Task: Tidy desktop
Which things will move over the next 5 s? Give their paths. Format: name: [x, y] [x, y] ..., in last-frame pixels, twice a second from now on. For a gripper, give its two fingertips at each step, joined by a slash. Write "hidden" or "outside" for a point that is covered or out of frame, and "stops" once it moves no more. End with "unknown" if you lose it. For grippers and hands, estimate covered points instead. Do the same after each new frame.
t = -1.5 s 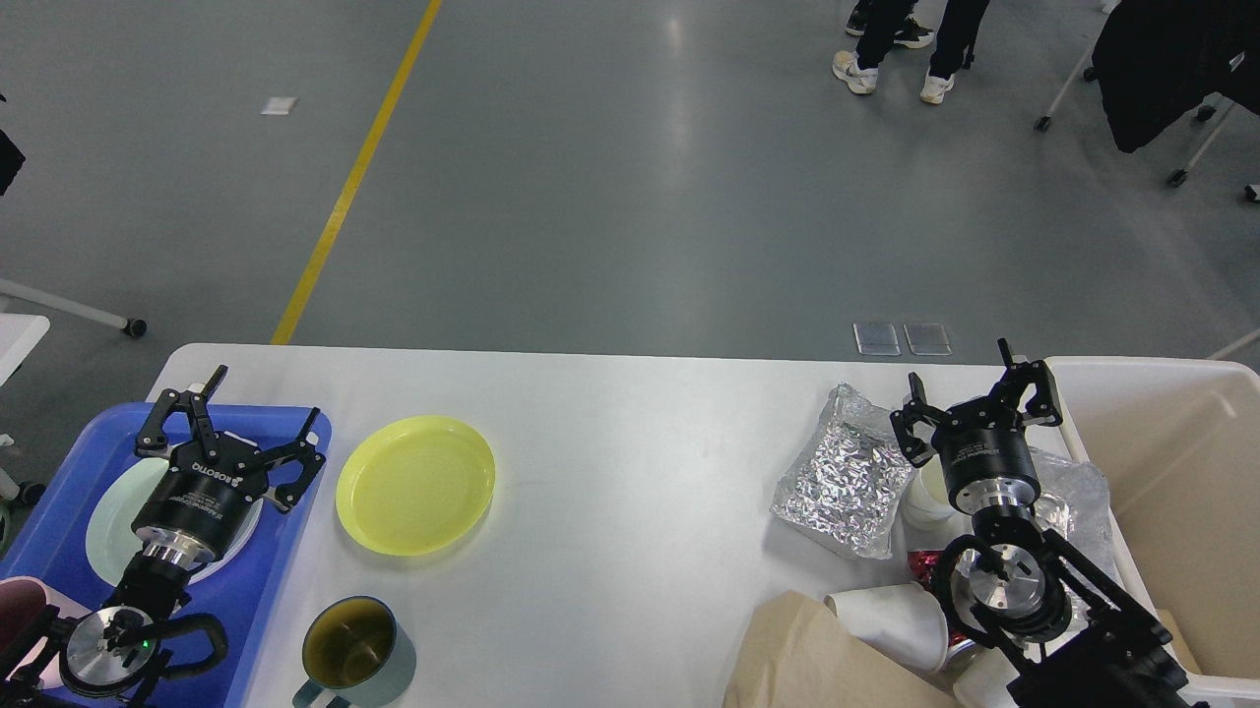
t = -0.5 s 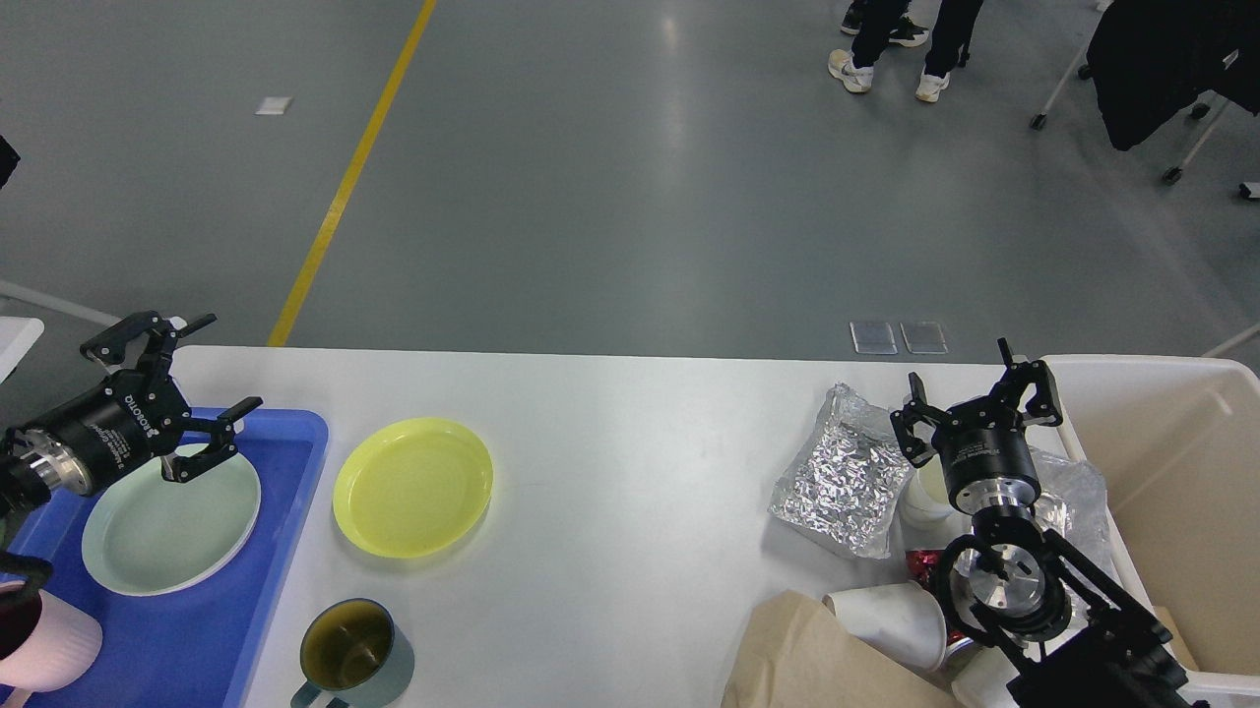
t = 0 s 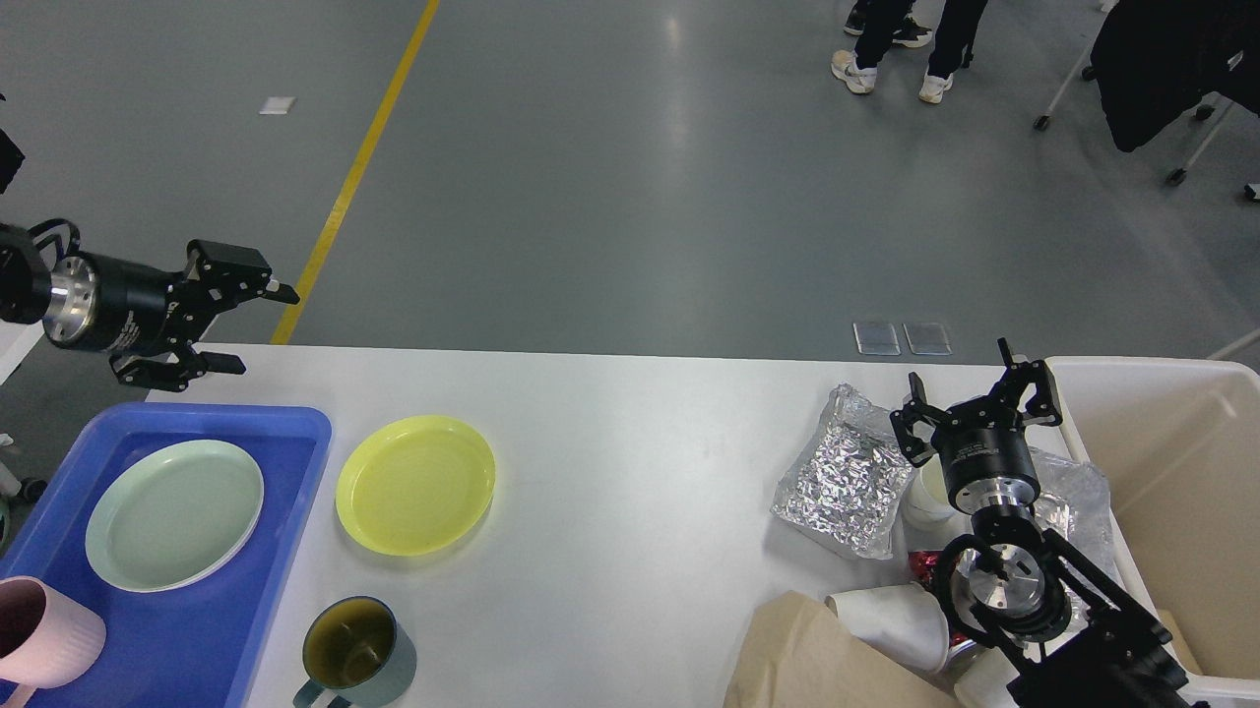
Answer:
teal mug: [356, 653] [356, 653] [356, 653] [356, 653] [356, 653] [356, 653] [356, 653] [356, 653] [332, 635] [211, 468] [173, 432]
robot's left gripper: [289, 297]/[240, 360] [402, 291]/[309, 295] [391, 386]/[273, 382] [412, 398]/[298, 394] [331, 547]/[233, 554] [345, 632]/[260, 627] [368, 653]/[310, 646] [330, 653]/[320, 652] [308, 648]/[308, 648] [192, 500]/[192, 500] [133, 427]/[133, 427]

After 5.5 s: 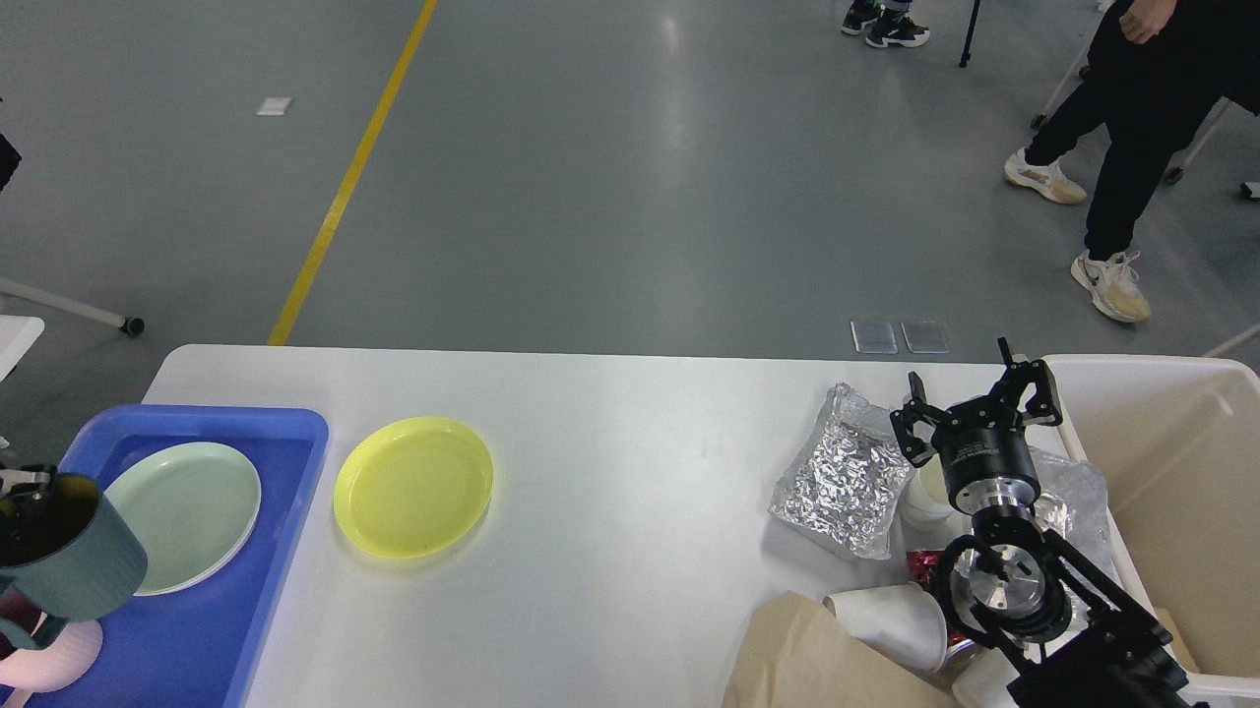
teal mug: [69, 553] [86, 603] [126, 622] [150, 623] stops
robot's left gripper: [12, 582]/[12, 582] [42, 629]/[42, 629] [88, 645]/[81, 648] [141, 607]/[45, 645] [129, 623]/[29, 664] [62, 610]/outside [73, 440]/outside [278, 328]/[147, 355] [352, 362]/[237, 397] [331, 387]/[242, 439] [369, 460]/[312, 533]

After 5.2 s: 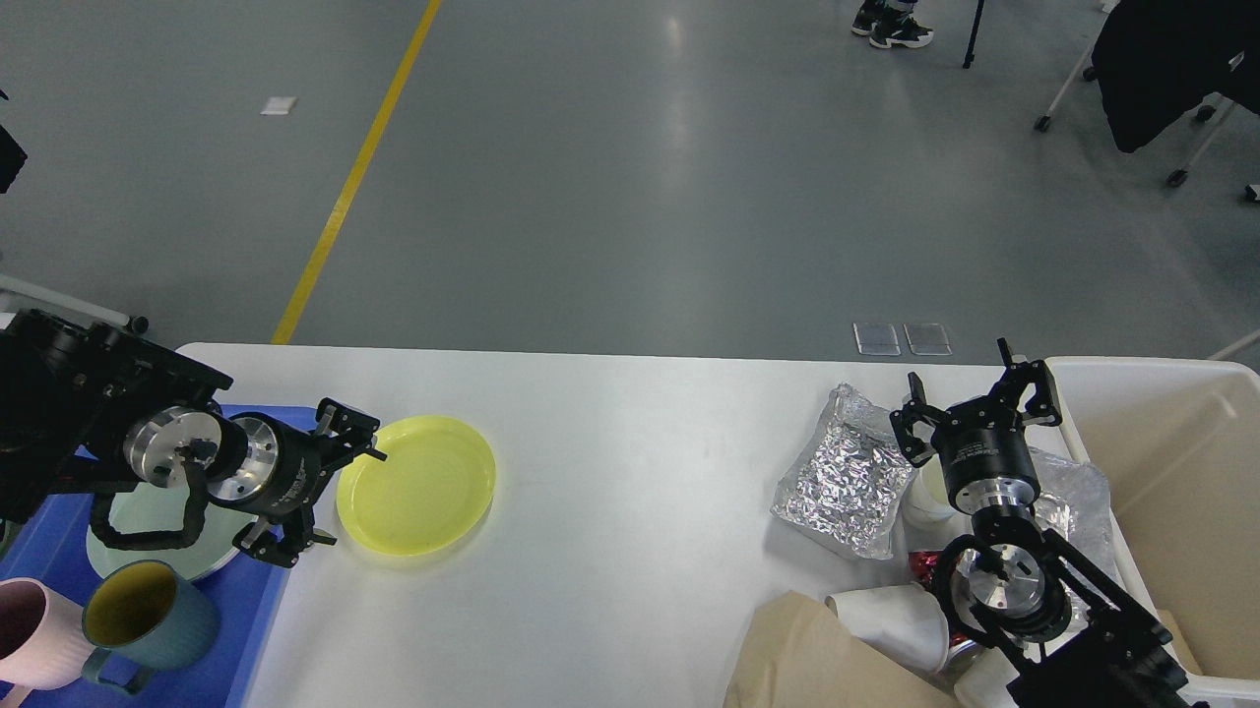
yellow plate: [415, 486] [415, 486] [415, 486] [415, 486] [415, 486] [415, 486] [419, 489] [408, 467] [353, 396] [291, 346] [202, 383]
robot's left gripper: [373, 462]/[325, 536] [411, 482]/[369, 548] [361, 515]/[324, 582] [357, 517]/[333, 551] [357, 532]/[346, 548] [355, 541]/[347, 552] [357, 544]/[357, 544] [355, 534]/[355, 534] [249, 445]/[249, 445] [199, 401]/[199, 401] [64, 451]/[64, 451]

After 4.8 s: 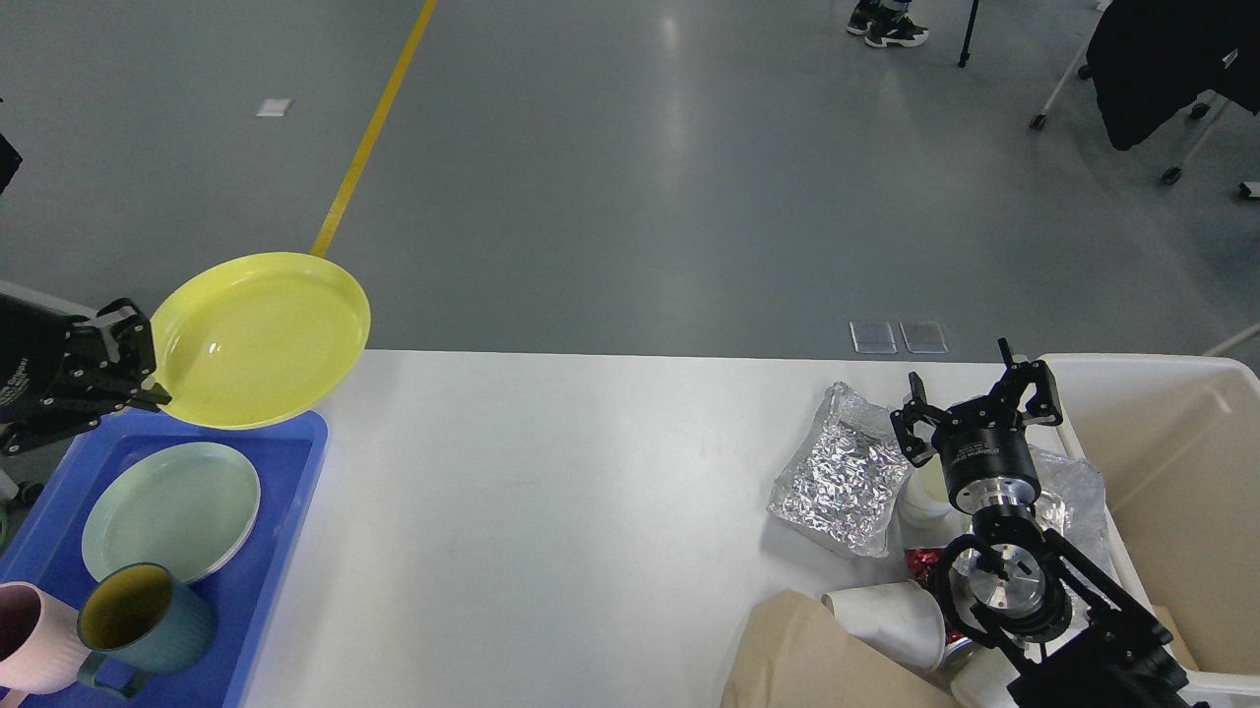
yellow plate: [258, 340] [126, 440] [148, 465] [153, 494] [167, 505] stops
robot's left gripper: [141, 404]/[141, 404] [18, 502]/[18, 502] [59, 520]/[59, 520] [69, 537]/[45, 556] [104, 502]/[28, 565] [71, 300]/[33, 378] [192, 187]/[228, 269] [131, 219]/[228, 258] [187, 317]/[280, 351] [127, 316]/[228, 341] [126, 304]/[226, 328]

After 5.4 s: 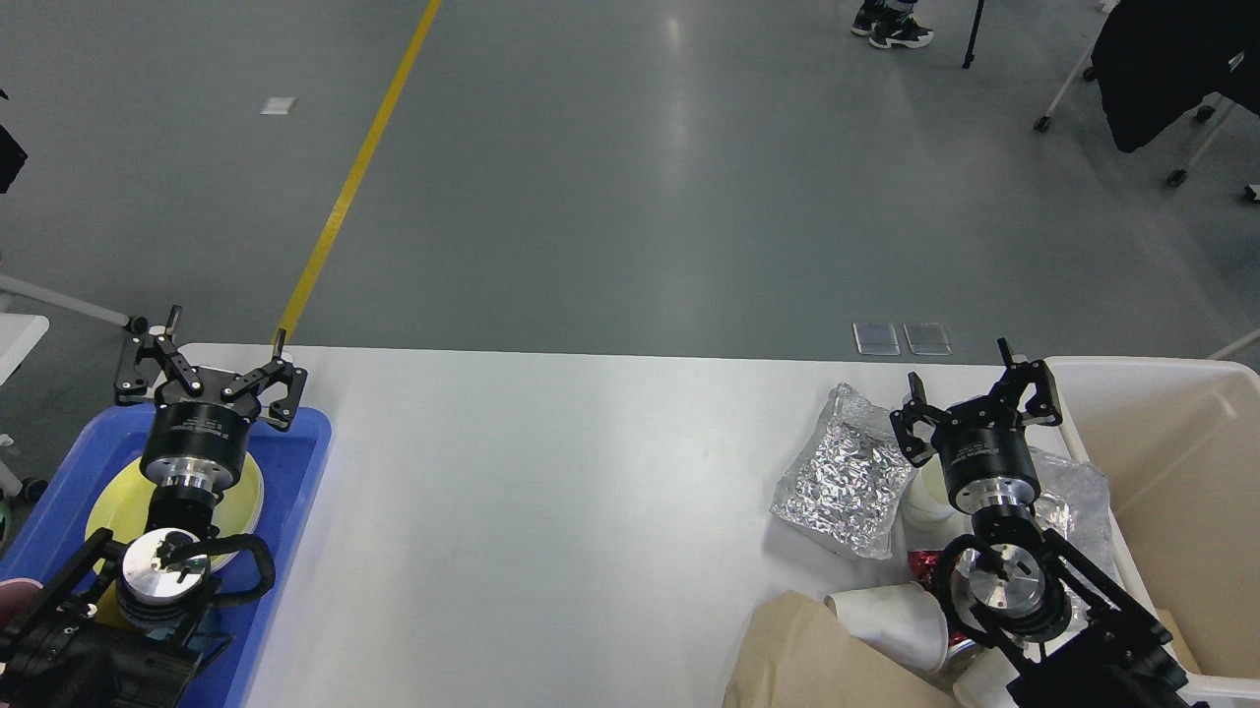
robot's left gripper: [194, 316]/[285, 337] [213, 332]/[303, 352] [236, 336]/[324, 357] stops
robot's right gripper: [994, 335]/[913, 367] [994, 335]/[913, 367] [994, 335]/[913, 367] [994, 335]/[913, 367] [992, 336]/[912, 368] [1062, 275]/[975, 309] [1018, 317]/[943, 359] [955, 328]/[884, 371] [941, 292]/[869, 338] [886, 254]/[861, 327] [834, 283]/[894, 324]

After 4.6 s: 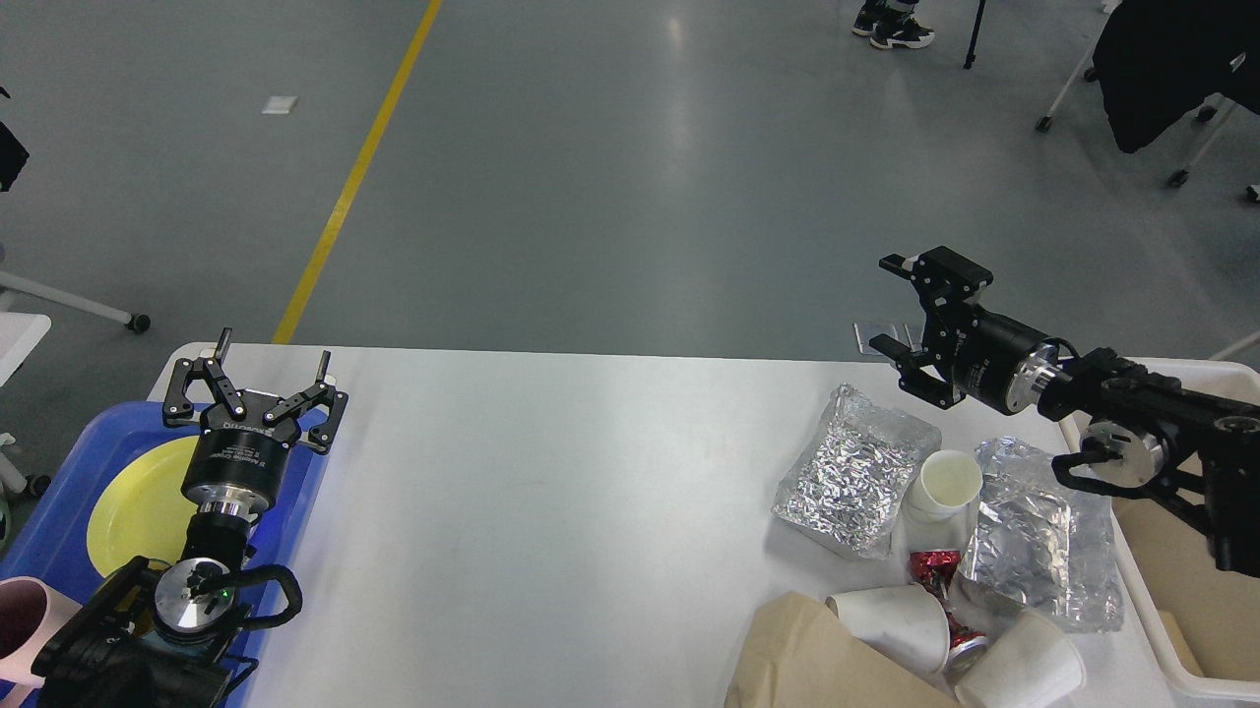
brown paper bag: [827, 667] [827, 667] [827, 667] [827, 667] [827, 667] [827, 667] [823, 674] [819, 686] [817, 692] [792, 675] [879, 618]
robot's right gripper: [873, 261]/[867, 334] [805, 295]/[873, 331] [873, 356]/[984, 359] [830, 490]/[944, 492] [743, 635]/[841, 635] [719, 643]/[808, 662] [715, 663]/[800, 682] outside outside [721, 651]/[721, 651] [781, 534]/[781, 534]

